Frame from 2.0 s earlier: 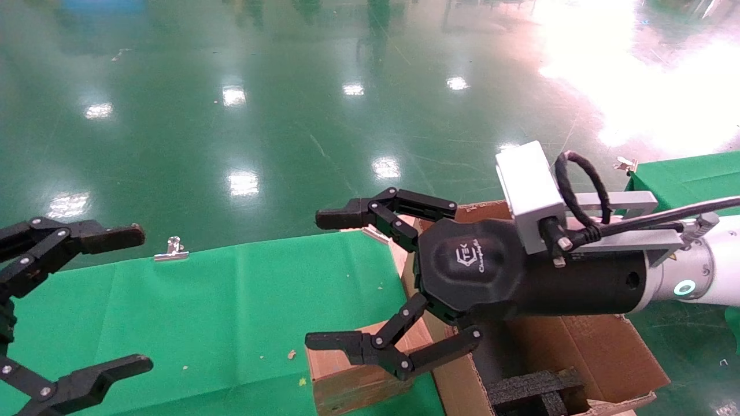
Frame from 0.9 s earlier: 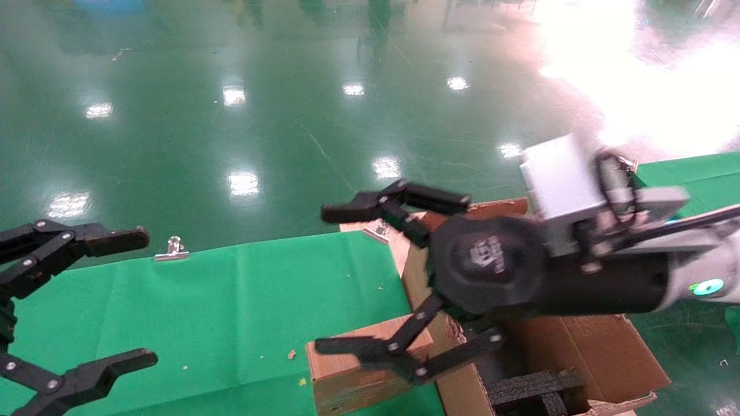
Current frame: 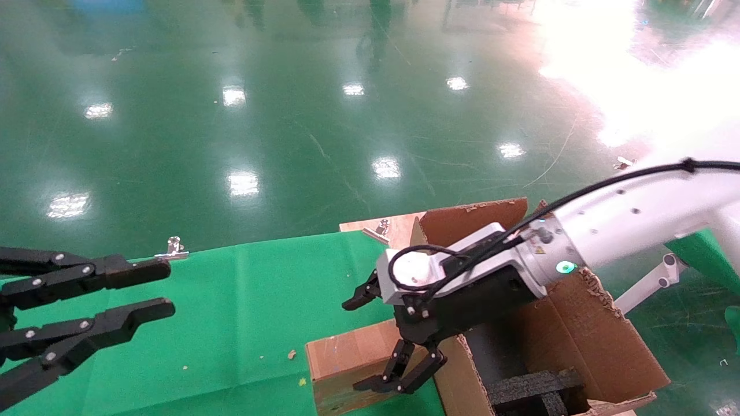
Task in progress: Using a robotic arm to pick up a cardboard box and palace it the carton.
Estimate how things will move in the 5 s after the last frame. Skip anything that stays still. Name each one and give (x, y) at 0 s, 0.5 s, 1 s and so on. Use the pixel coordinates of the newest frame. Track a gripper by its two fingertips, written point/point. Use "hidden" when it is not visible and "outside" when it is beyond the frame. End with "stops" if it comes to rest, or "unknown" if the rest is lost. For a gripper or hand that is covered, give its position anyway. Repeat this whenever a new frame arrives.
small cardboard box: (365, 364) (365, 364) (365, 364) (365, 364) (366, 364) (362, 348) (386, 284) (473, 224) (534, 229) (579, 278) (578, 276)
robot's left gripper: (110, 320)/(105, 273) (113, 300)/(112, 289) (112, 298)/(112, 291) (112, 308)/(109, 282) (105, 332)/(99, 264) (92, 355)/(85, 251) (86, 362)/(79, 248) stops
robot's right gripper: (360, 375)/(351, 311) (381, 373)/(361, 320) (389, 369)/(365, 319) (387, 368)/(365, 321) (380, 363)/(365, 330) (370, 347)/(363, 330) (369, 269)/(365, 255) (466, 201)/(464, 188) (564, 223)/(565, 213) (587, 257)/(591, 250) (595, 255)/(601, 251)

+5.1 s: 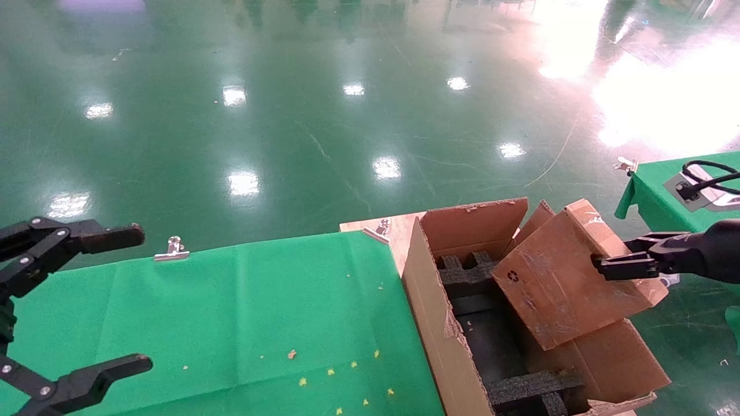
small cardboard box: (577, 275) (576, 280) (578, 289) (577, 291) (565, 297) (553, 306) (549, 315) (548, 323) (541, 327) (527, 331) (526, 332)
robot's right gripper: (595, 254)/(601, 250) (593, 256)/(599, 253) (591, 267)/(598, 265) (585, 268)/(593, 267) (567, 278)/(575, 276) (552, 287)/(560, 285) (543, 305)/(550, 303) (542, 314)/(549, 312) (541, 315)/(550, 313) (536, 309)/(556, 304) (509, 256)/(541, 246)

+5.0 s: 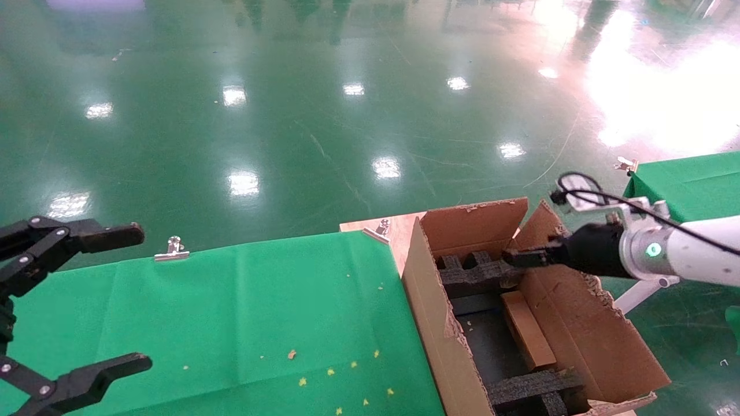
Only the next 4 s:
robot's right gripper: (506, 251)/(539, 242) (469, 215)/(503, 207) (463, 208)/(494, 200) (425, 221)/(454, 200) (376, 246)/(398, 207) (334, 280)/(348, 217) (322, 314)/(327, 223) (326, 322)/(329, 224) (325, 320)/(328, 224)

